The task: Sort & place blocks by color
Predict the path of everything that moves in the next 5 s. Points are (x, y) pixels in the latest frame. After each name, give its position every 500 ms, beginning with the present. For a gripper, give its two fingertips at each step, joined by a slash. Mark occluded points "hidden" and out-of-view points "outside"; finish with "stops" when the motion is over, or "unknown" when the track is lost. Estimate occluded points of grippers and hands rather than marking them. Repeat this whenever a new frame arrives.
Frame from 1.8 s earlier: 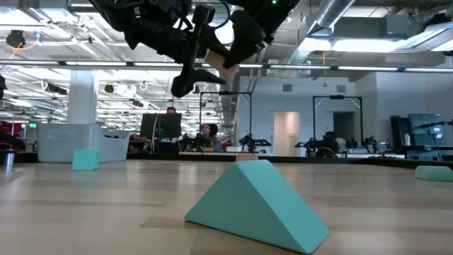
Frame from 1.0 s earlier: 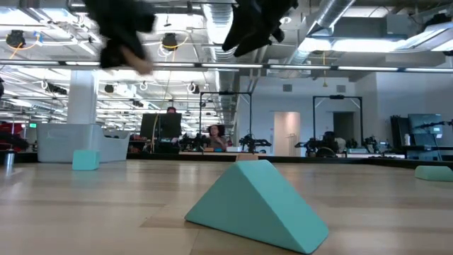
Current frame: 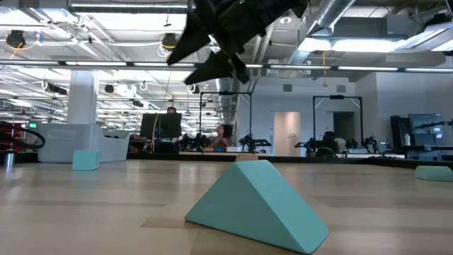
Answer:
teal cube: (86, 160) (86, 160) (86, 160) (86, 160) (86, 160) (86, 160) (95, 140) (116, 102) (111, 135) (108, 153) (104, 160)
robot's left gripper: outside outside outside outside outside outside outside (29, 59)/(32, 38) (23, 61)/(21, 40) (28, 63)/(27, 44) (31, 63)/(32, 44)
robot's right gripper: (167, 65)/(185, 85) (158, 63)/(175, 83) (108, 84)/(127, 96) (76, 121)/(98, 127) (75, 140)/(92, 146) (74, 162)/(90, 164) (99, 152)/(108, 156) (119, 99)/(125, 102) (106, 134)/(112, 136) (104, 157)/(118, 161) (168, 133)/(180, 133)

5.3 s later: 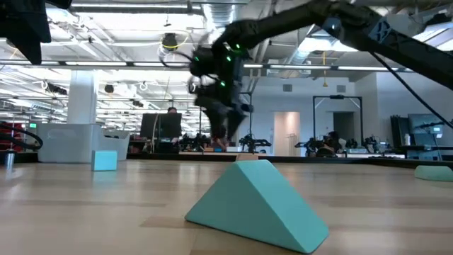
tan arch block: hidden hidden hidden hidden hidden (249, 161) (251, 160) (259, 161) stops
robot's left gripper: (39, 63)/(47, 44) (39, 63)/(50, 45) (45, 62)/(54, 45) (44, 62)/(55, 44) (43, 63)/(52, 45) (43, 62)/(57, 43) (41, 66)/(56, 49) (50, 64)/(66, 46) (50, 64)/(65, 46) (51, 64)/(65, 46) (76, 56)/(93, 35)
robot's right gripper: (217, 142)/(231, 141) (231, 146)/(246, 147) (246, 152)/(252, 154) (256, 150)/(259, 151) (255, 146)/(254, 146) (245, 148)/(245, 148) (250, 152)/(250, 152) (259, 154)/(259, 154) (257, 131)/(257, 131) (297, 139)/(292, 143) (259, 112)/(254, 108)

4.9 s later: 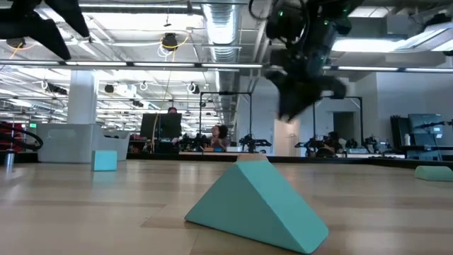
tan arch block: (256, 161) (256, 161) (256, 161) (239, 117) (221, 72) (199, 36) (159, 31) (118, 26) (86, 23) hidden hidden
robot's left gripper: (71, 58)/(88, 38) (93, 48)/(110, 20) (93, 58)/(115, 31) (99, 71)/(126, 48) (137, 45)/(157, 18) (178, 31)/(190, 4) (201, 13)/outside (192, 4)/outside (33, 9)/outside outside outside
robot's right gripper: (284, 124)/(276, 121) (266, 143)/(252, 138) (266, 168)/(251, 165) (268, 164)/(263, 164) (237, 82)/(235, 84) (201, 40)/(204, 41) (192, 15)/(196, 16) (187, 11)/(195, 13) (198, 35)/(215, 43) (202, 43)/(221, 54) (223, 71)/(249, 81)

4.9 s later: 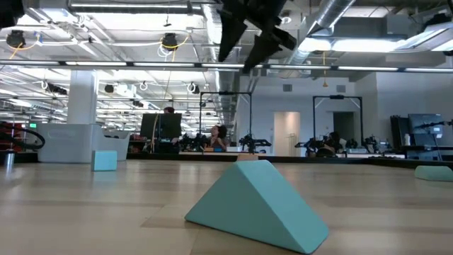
tan triangular block: (247, 164) (247, 164) (247, 164) (247, 164) (247, 164) hidden hidden (140, 11) (140, 10) (146, 11) (147, 16)
robot's left gripper: outside outside (68, 59)/(69, 32) (64, 81)/(66, 58) (49, 77)/(47, 51) (81, 57)/(81, 30) (114, 33)/(116, 6) (124, 14)/outside (140, 16)/outside (137, 13)/(137, 10) (136, 11)/(136, 10)
robot's right gripper: (219, 64)/(243, 75) (208, 122)/(238, 131) (246, 142)/(274, 144) (234, 146)/(268, 150) (233, 184)/(269, 185) (219, 161)/(234, 164) (128, 19)/(140, 30) (123, 5)/(134, 11) stops

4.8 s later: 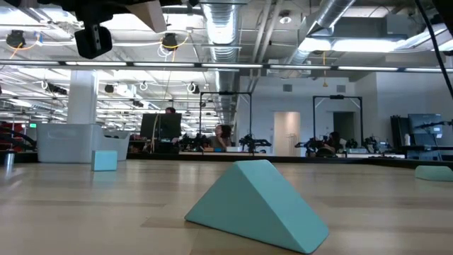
teal cube: (104, 161) (104, 161) (104, 161) (104, 161) (104, 161) (104, 161) (104, 161) (105, 161) (117, 151) (160, 81) (217, 51)
robot's left gripper: (137, 9)/(137, 9) (134, 13)/(134, 13) outside outside outside outside outside outside outside (65, 51)/(60, 25) (125, 19)/outside
robot's right gripper: (119, 2)/(133, 10) outside/(140, 5) outside (171, 0)/(189, 13) (202, 65)/(228, 80) (114, 89)/(140, 104) (84, 132)/(116, 137) (86, 155)/(118, 158) (99, 155)/(111, 158) (154, 81)/(162, 84) (212, 46)/(217, 53)

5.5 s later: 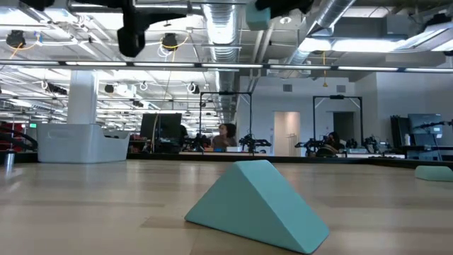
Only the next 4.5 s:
teal cube: (258, 16) (314, 23) hidden hidden hidden hidden (294, 23) hidden hidden hidden
robot's left gripper: (187, 14)/outside (205, 33)/outside outside outside (308, 3)/outside outside (301, 21)/(305, 6) (351, 30)/(358, 13) outside outside
robot's right gripper: (257, 10)/(258, 18) (358, 11)/(352, 22) outside outside outside outside outside outside outside outside

